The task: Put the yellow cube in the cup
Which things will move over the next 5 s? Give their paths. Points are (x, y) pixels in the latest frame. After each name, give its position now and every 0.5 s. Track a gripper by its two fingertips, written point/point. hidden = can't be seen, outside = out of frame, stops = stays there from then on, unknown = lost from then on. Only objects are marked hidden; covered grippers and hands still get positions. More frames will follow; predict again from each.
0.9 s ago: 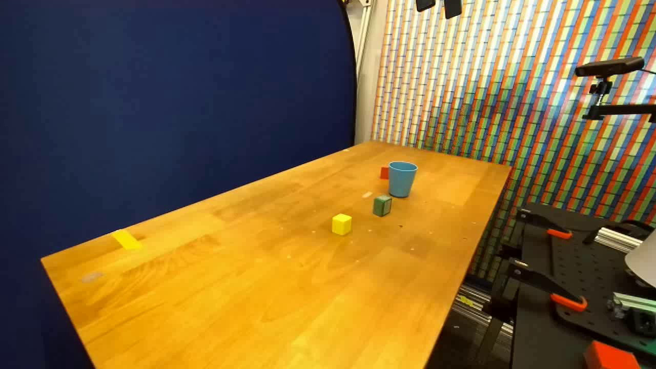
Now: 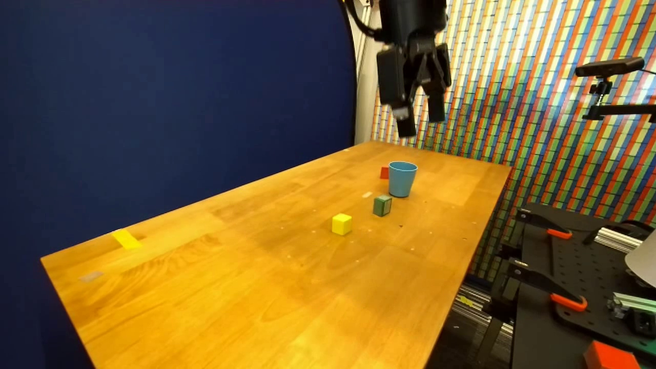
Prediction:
yellow cube: (341, 224) (341, 224) (341, 224) (341, 224) (341, 224) (337, 213) (342, 151) (373, 126) (403, 127) (413, 151) hidden
gripper: (435, 122)/(408, 136) (429, 195)/(406, 222) (393, 216)/(367, 239) (366, 223)/(340, 243) (349, 219)/(329, 234) (342, 215)/(333, 222) (345, 145)/(336, 149) (377, 122)/(367, 126) (415, 125)/(404, 130) (426, 152)/(415, 158) (414, 161)/(403, 166)

